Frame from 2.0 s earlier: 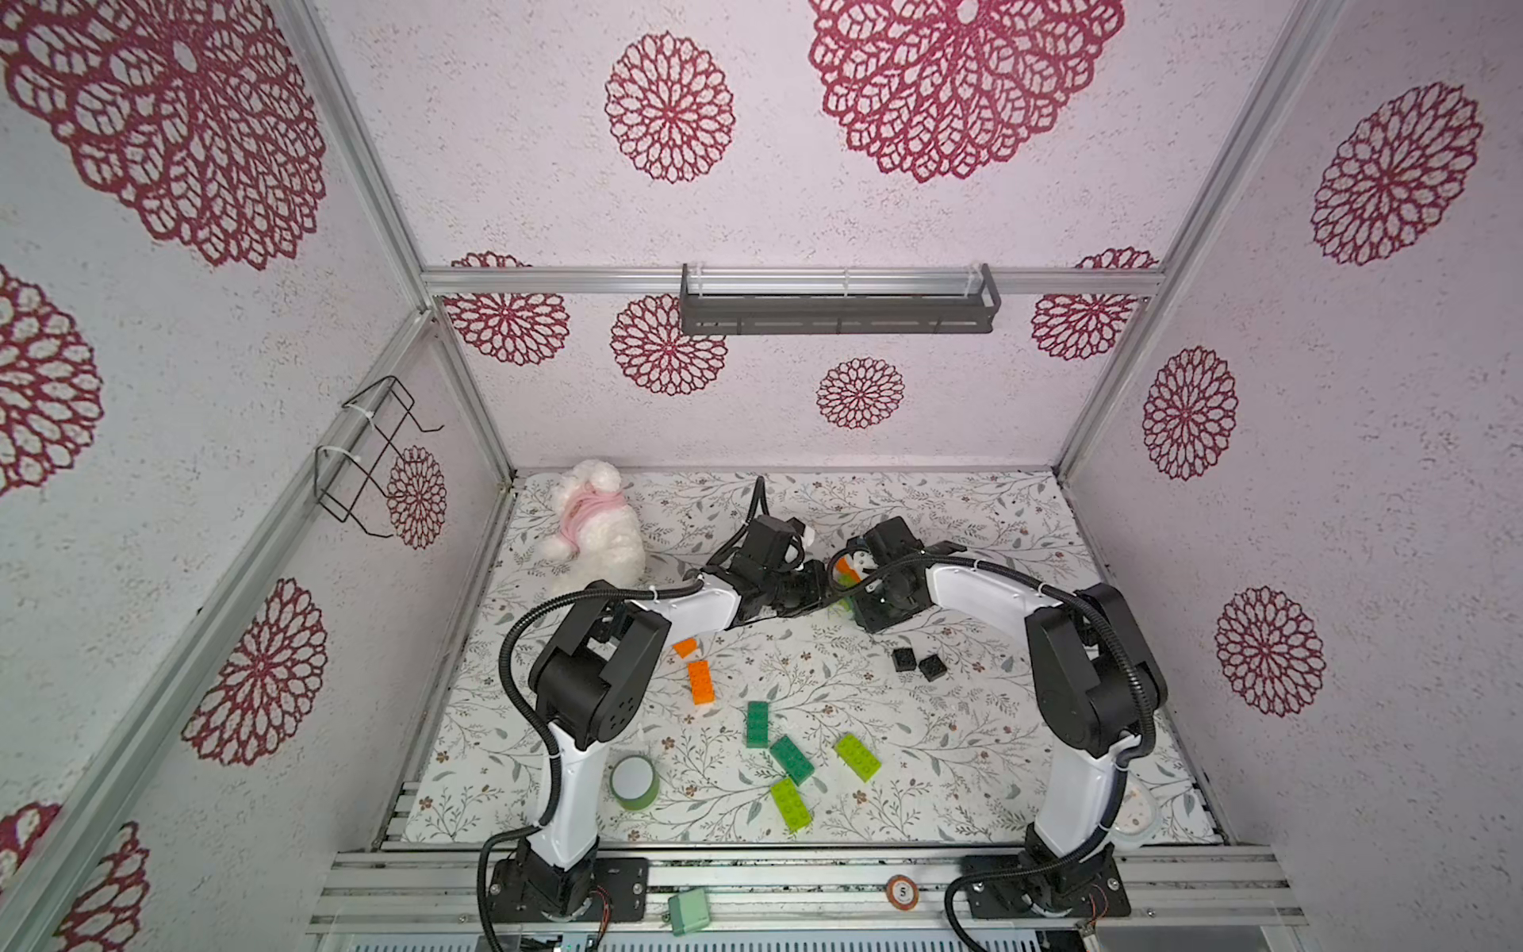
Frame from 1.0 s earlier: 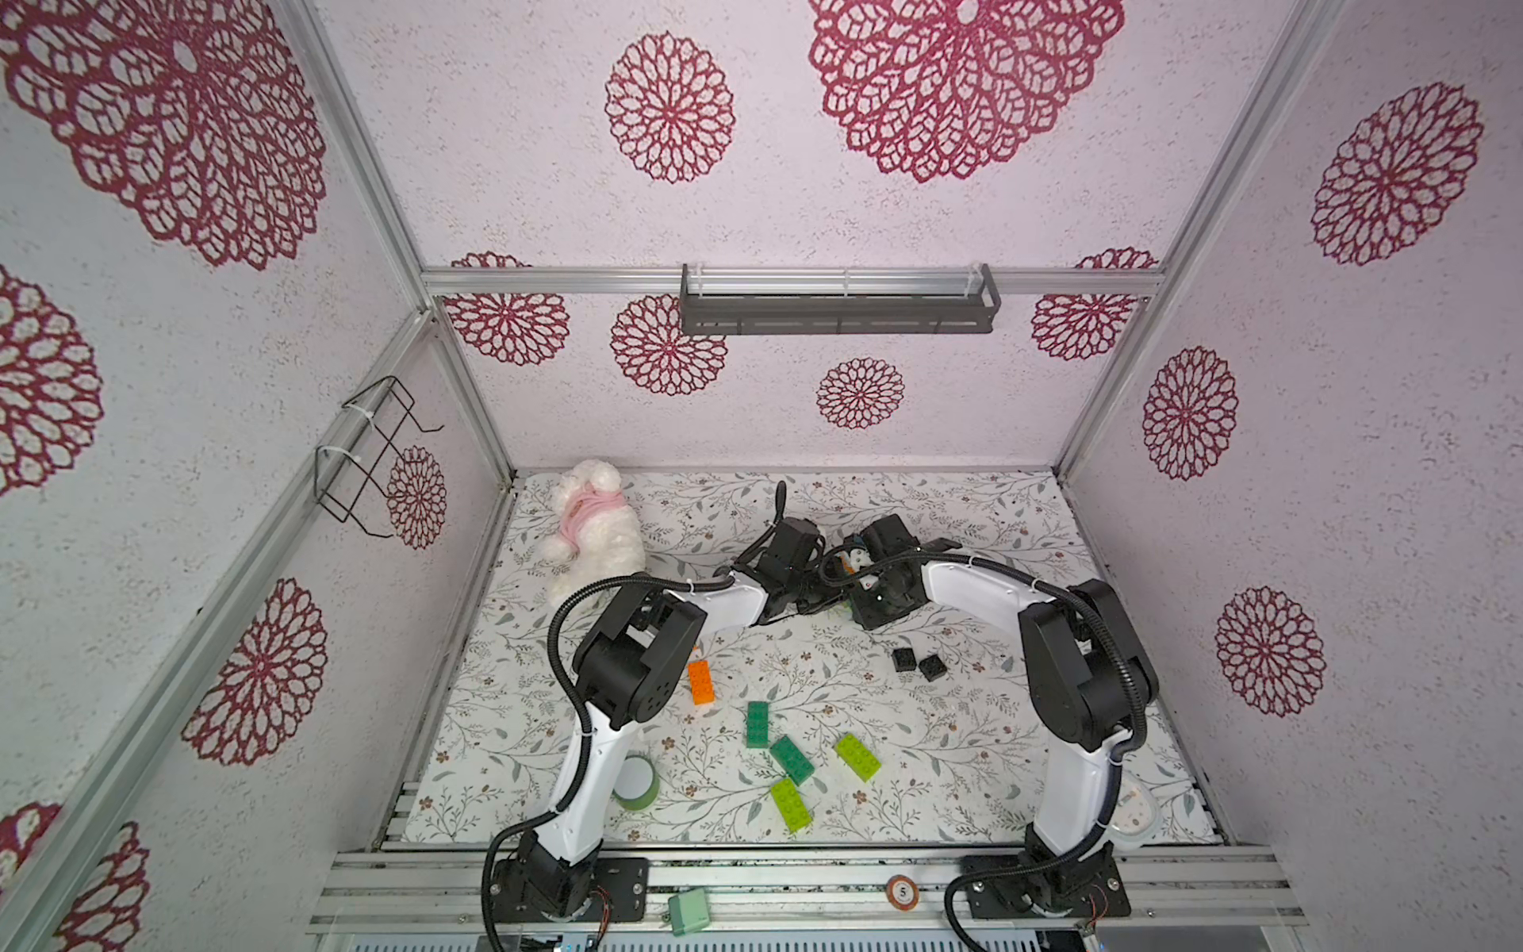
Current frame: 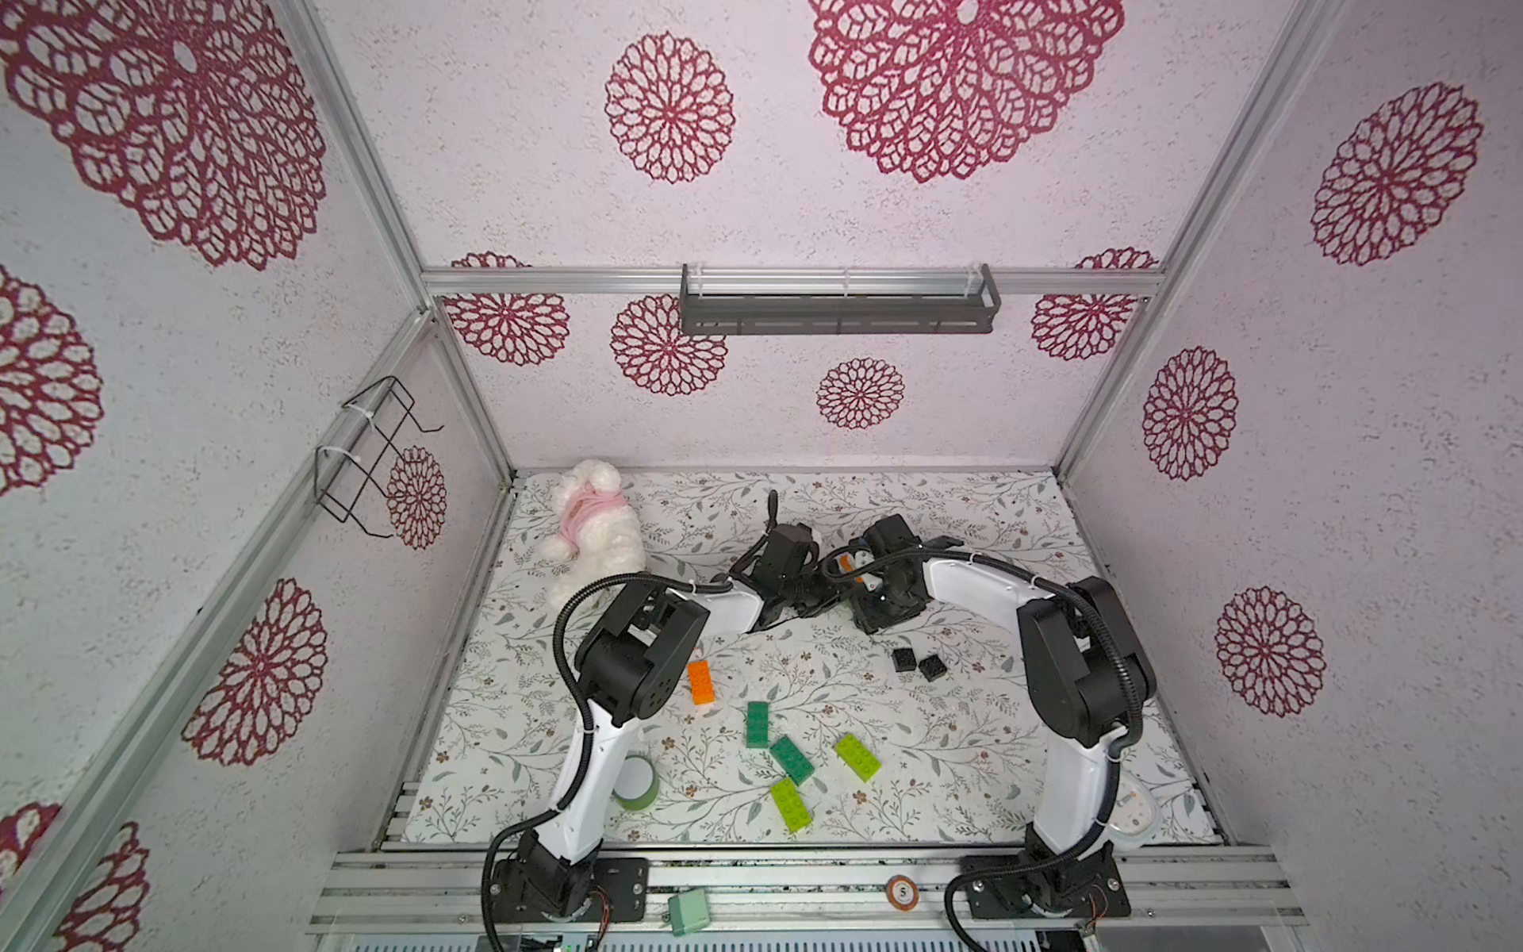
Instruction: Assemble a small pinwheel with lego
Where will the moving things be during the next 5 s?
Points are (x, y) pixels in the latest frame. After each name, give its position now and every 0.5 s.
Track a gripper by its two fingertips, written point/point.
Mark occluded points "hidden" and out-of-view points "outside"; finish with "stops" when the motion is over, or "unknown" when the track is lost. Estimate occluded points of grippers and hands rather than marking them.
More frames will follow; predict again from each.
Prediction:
robot's left gripper: (851, 588)/(855, 586) (856, 584)/(859, 581) (842, 555)/(850, 552) (771, 572)/(810, 570) (755, 575)/(792, 569) (745, 574)/(782, 566) (715, 570)/(761, 568) (703, 595)/(751, 599) stops
robot's right gripper: (858, 623)/(884, 614) (865, 603)/(899, 596) (920, 648)/(952, 651) (925, 673)/(951, 673) (921, 666)/(945, 665) (926, 666)/(943, 665) (876, 576)/(892, 573) (850, 579)/(864, 573) stops

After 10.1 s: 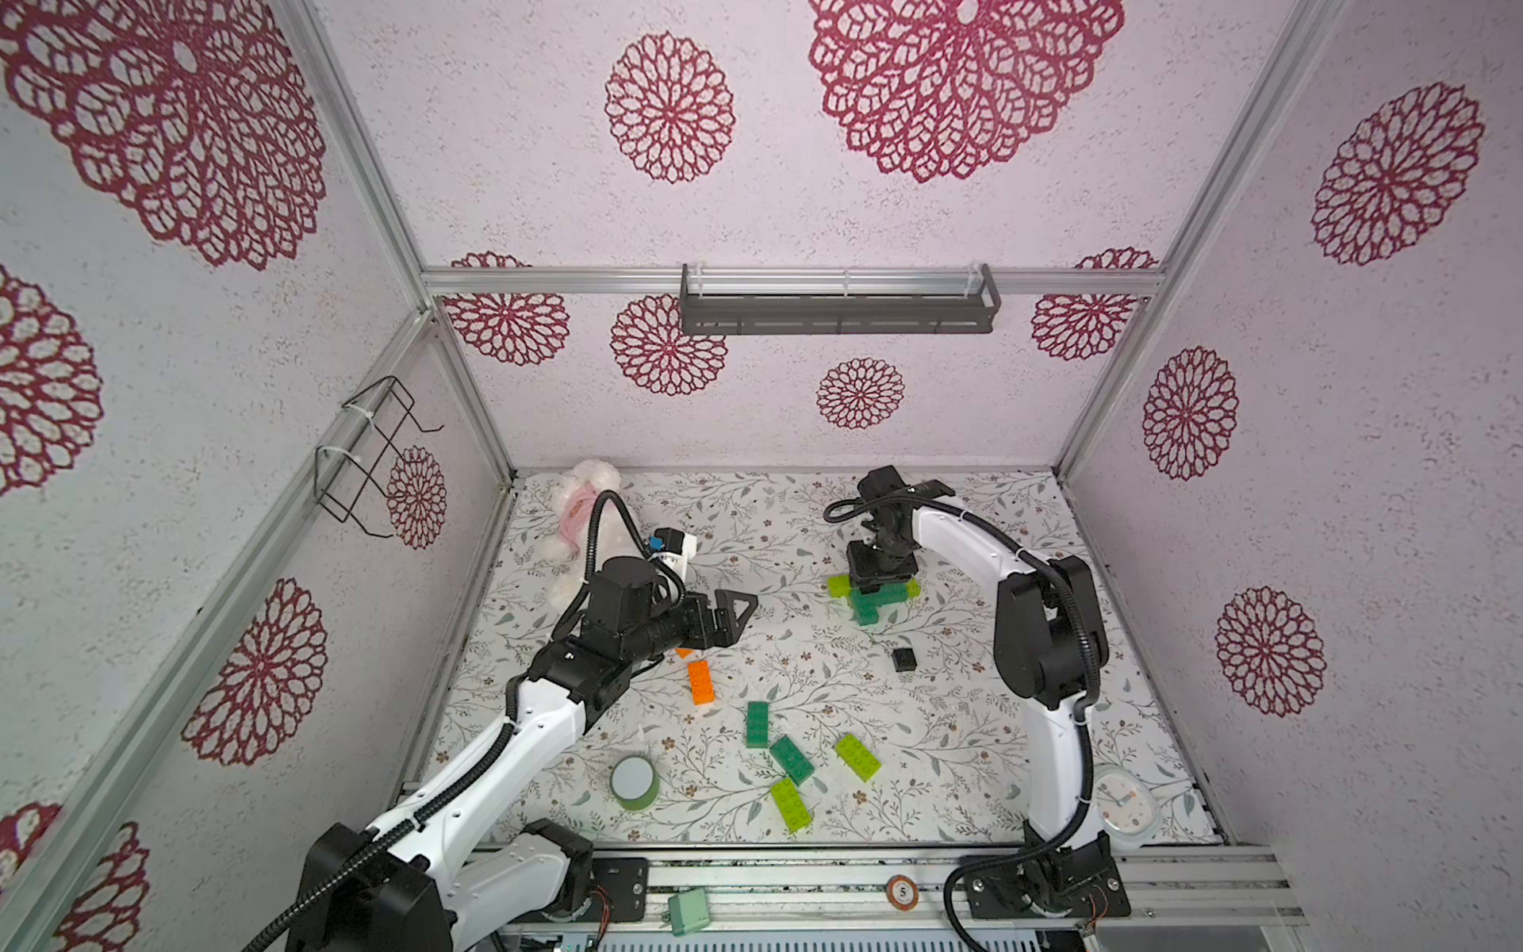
orange lego brick: (683, 640) (683, 640) (683, 640) (683, 640) (683, 640) hidden hidden (683, 640) (694, 633) (723, 616) (749, 631)
robot's left gripper: (709, 599)/(756, 601) (708, 602)/(755, 603) (708, 603)/(755, 602) (707, 603)/(755, 601) (702, 604)/(750, 598) (687, 610)/(737, 601) (653, 669)/(710, 645) (654, 649)/(699, 622) (663, 637)/(688, 621) (712, 607)/(730, 601) (738, 625)/(757, 623)
robot's right gripper: (853, 582)/(878, 580) (912, 535)/(917, 535) (902, 563)/(904, 563) (907, 603)/(909, 603) (880, 631)/(887, 633) (868, 620)/(877, 622) (862, 598)/(898, 603) (855, 638)/(907, 641) (862, 639)/(914, 641) (881, 620)/(933, 627) (901, 629)/(955, 638)

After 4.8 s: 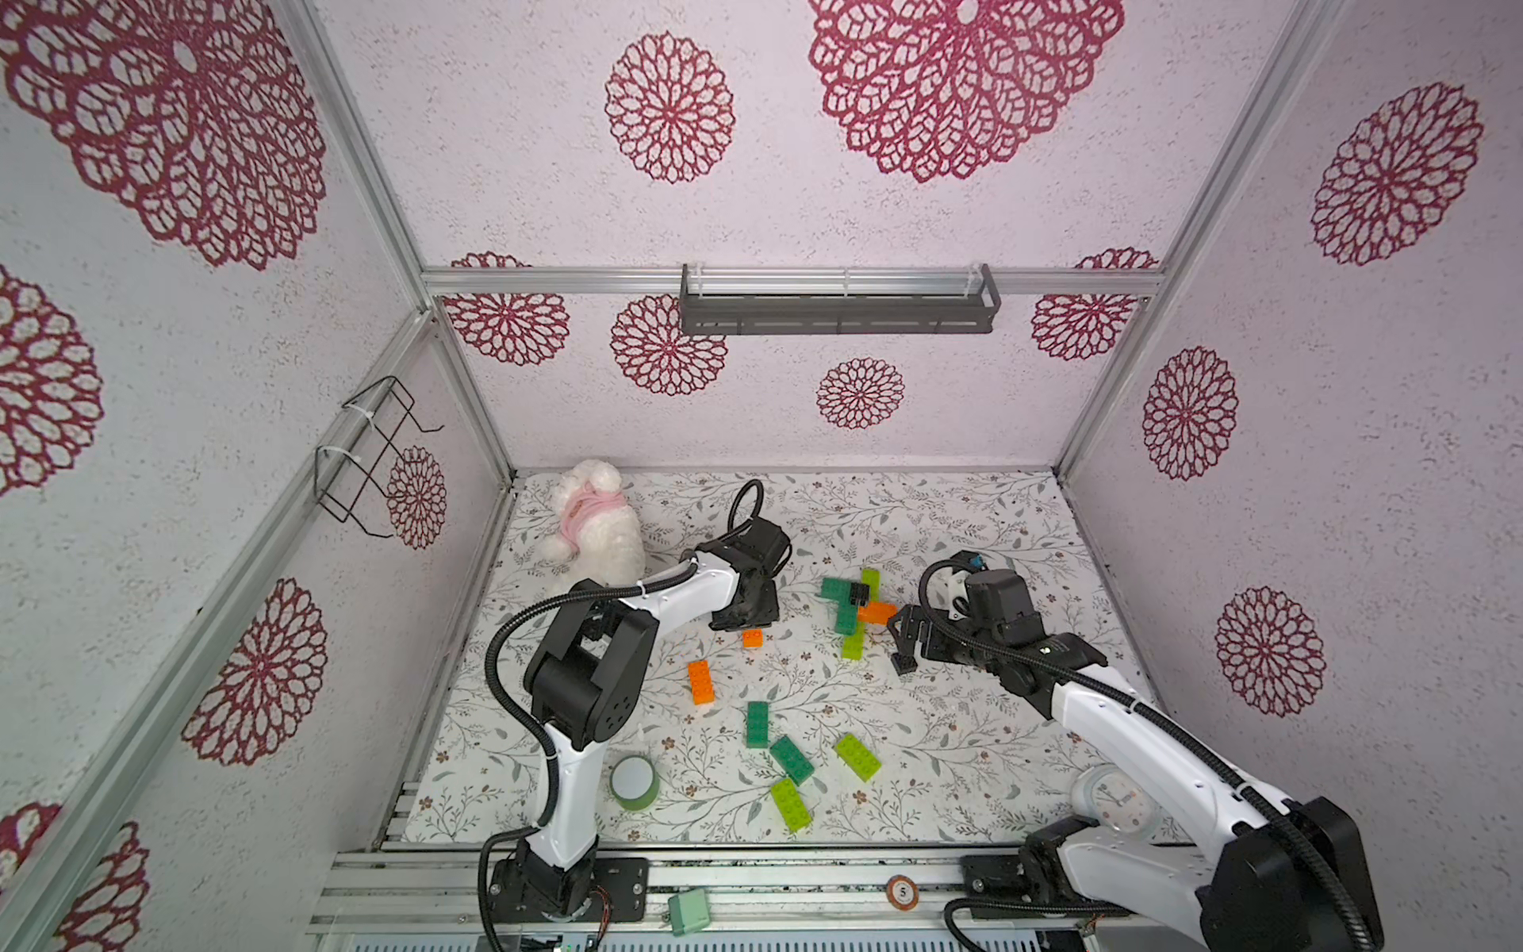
orange lego brick: (700, 683) (700, 683) (700, 683) (701, 683) (720, 683) (744, 683) (752, 679) (750, 672) (750, 669) (750, 669) hidden
robot's left gripper: (741, 619)/(759, 617) (722, 624)/(768, 619) (675, 674)/(722, 657) (687, 686)/(717, 675) (693, 684)/(714, 677) (737, 680)/(758, 676) (738, 678)/(758, 675) (738, 668)/(758, 665) (732, 669)/(764, 665) (730, 660)/(772, 654) (737, 715)/(776, 710)
robot's right gripper: (889, 623)/(943, 632) (899, 629)/(953, 639) (862, 633)/(913, 635) (857, 633)/(906, 634) (858, 633)/(906, 634) (857, 630)/(906, 631) (859, 632)/(908, 633) (859, 632)/(908, 633) (859, 633)/(909, 634) stops

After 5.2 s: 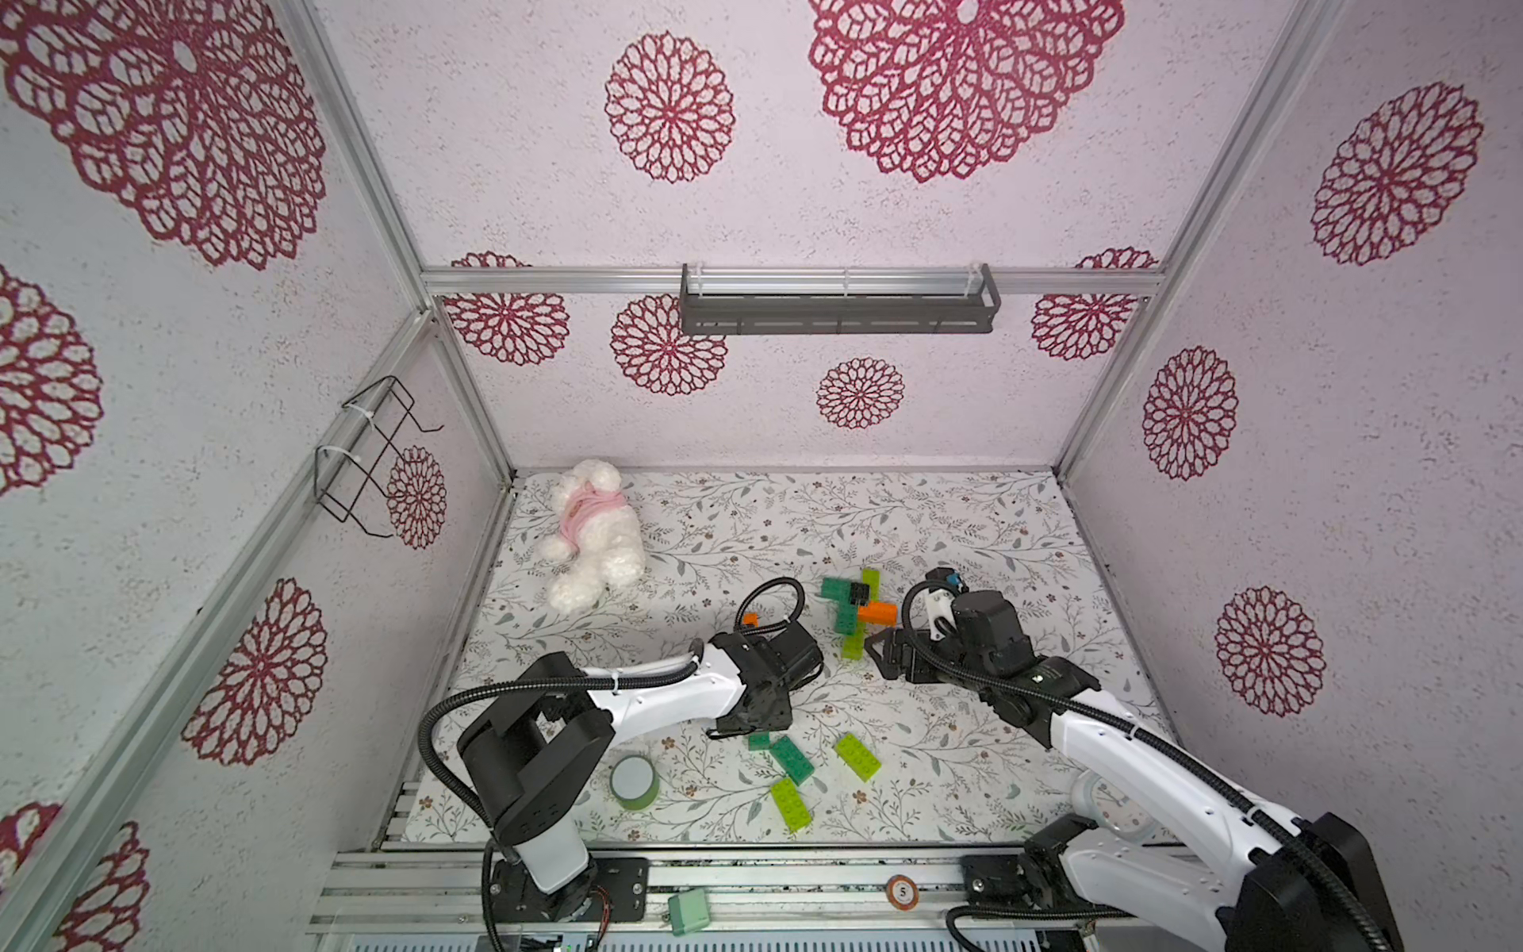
dark green lego brick: (757, 726) (757, 726) (745, 704) (725, 669) (722, 643) (738, 638) stops
robot's left gripper: (740, 721)/(772, 716) (742, 723)/(771, 719) (748, 726)/(768, 723) (729, 680)/(749, 676) (717, 637)/(736, 635) (731, 636)/(750, 636) stops
robot's right gripper: (865, 645)/(914, 645) (865, 645)/(914, 645) (865, 646)/(913, 646) (859, 636)/(906, 636) (844, 636)/(890, 634) stops

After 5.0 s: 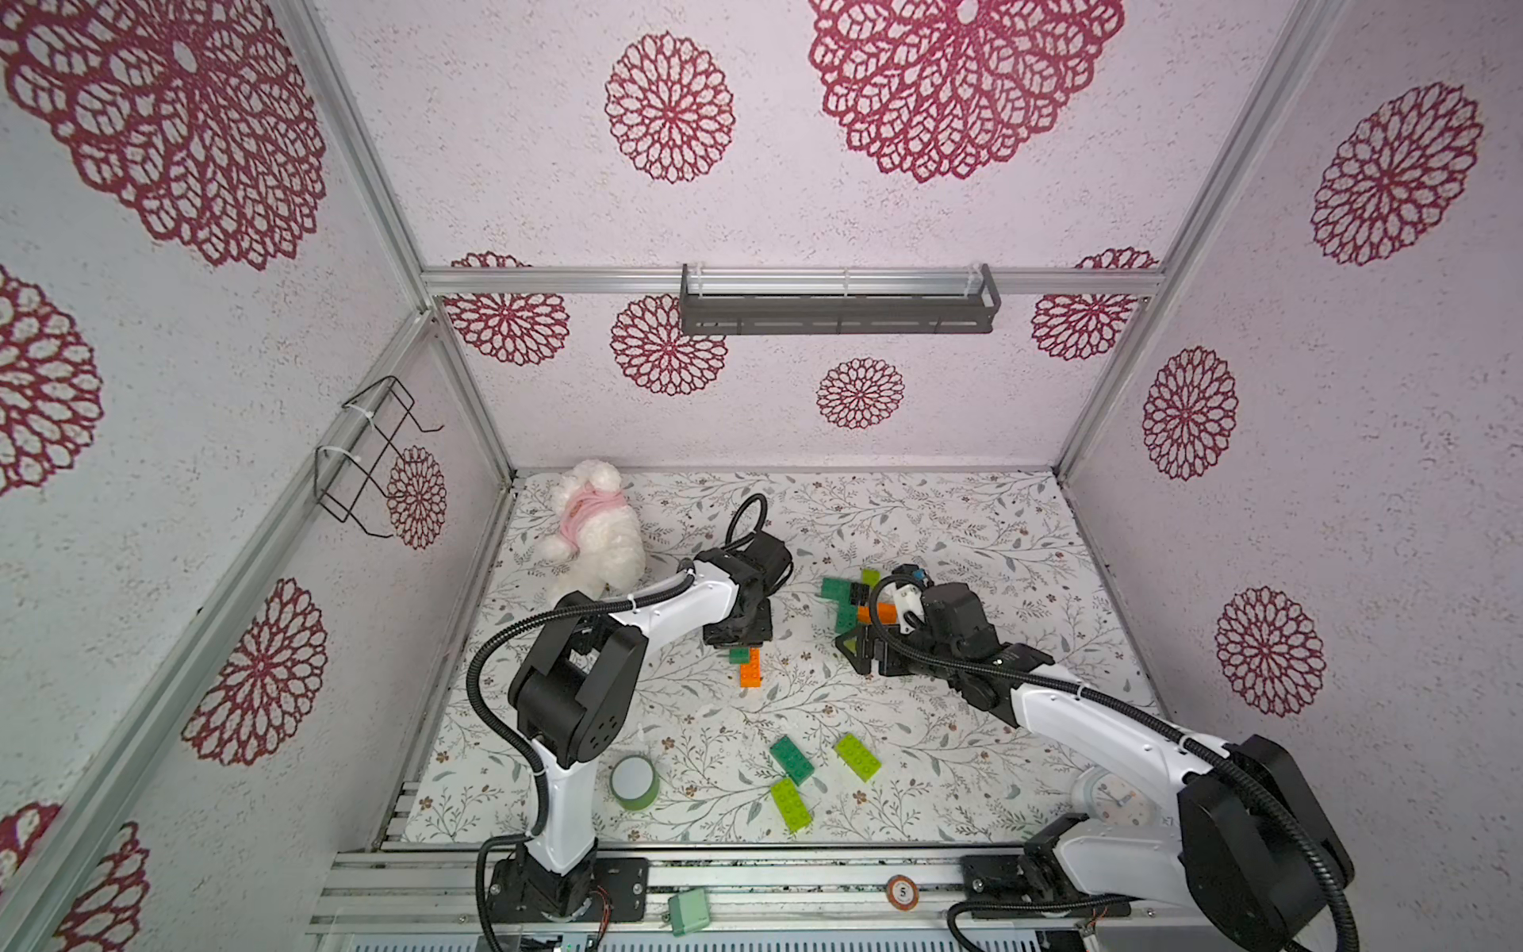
lime lego brick: (857, 754) (857, 754) (857, 754) (857, 754) (857, 754) (857, 754) (857, 755) (857, 755) (840, 740) (795, 702) (776, 695)
robot's left gripper: (731, 644)/(749, 643) (733, 645)/(751, 643) (729, 642)/(759, 640) (698, 602)/(755, 592) (682, 619)/(739, 605) (690, 626)/(746, 612) (693, 629)/(749, 614) (694, 629)/(750, 615) (687, 625)/(742, 607) (664, 641)/(718, 621) (647, 641)/(701, 616)
robot's right gripper: (836, 643)/(881, 642) (837, 644)/(882, 642) (842, 647)/(889, 644) (851, 695)/(896, 687) (850, 762)/(886, 745) (848, 773)/(879, 755) (851, 777)/(876, 762) (857, 775)/(875, 764) (832, 750)/(848, 740) (795, 719)/(810, 708) (774, 714)/(788, 702)

